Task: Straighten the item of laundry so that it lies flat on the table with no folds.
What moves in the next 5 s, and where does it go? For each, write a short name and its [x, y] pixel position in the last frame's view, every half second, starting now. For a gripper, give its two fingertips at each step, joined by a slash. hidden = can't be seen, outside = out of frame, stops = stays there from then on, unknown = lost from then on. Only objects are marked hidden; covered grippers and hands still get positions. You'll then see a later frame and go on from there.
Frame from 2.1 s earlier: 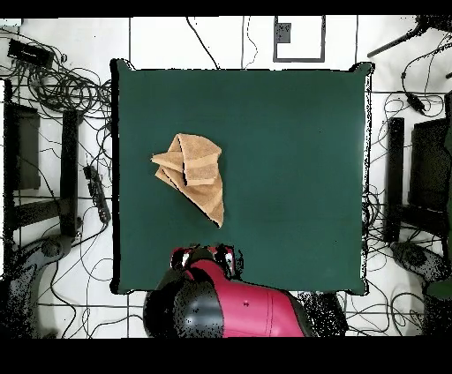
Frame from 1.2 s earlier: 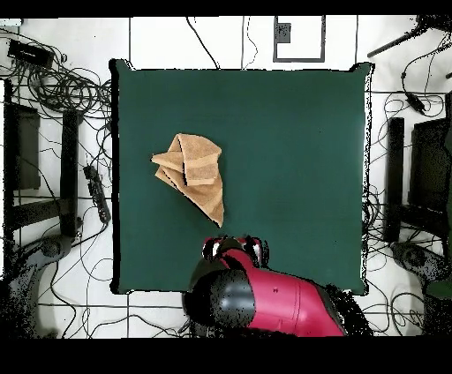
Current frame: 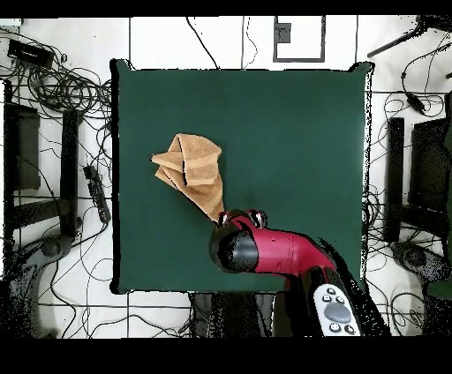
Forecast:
robot gripper: [234, 217]/[249, 217] [237, 213]/[253, 213] [237, 209]/[253, 209] [231, 201]/[246, 202] [219, 195]/[234, 198] [201, 196]/[214, 199] [200, 200]/[209, 202] [244, 204]/[253, 206] [294, 214]/[304, 216] [330, 221]/[342, 223] [363, 220]/[374, 220]

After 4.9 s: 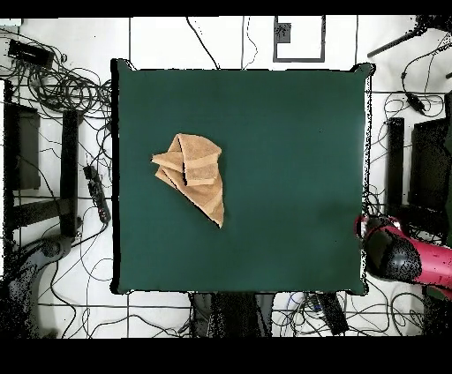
robot gripper: [357, 221]/[369, 222] [381, 217]/[393, 216] [395, 215]/[408, 212] [408, 211]/[420, 207] [416, 207]/[429, 202] [413, 203]/[427, 197] [388, 195]/[402, 188] [357, 191]/[371, 184] [331, 192]/[345, 184] [310, 192]/[324, 185] [288, 191]/[302, 185]

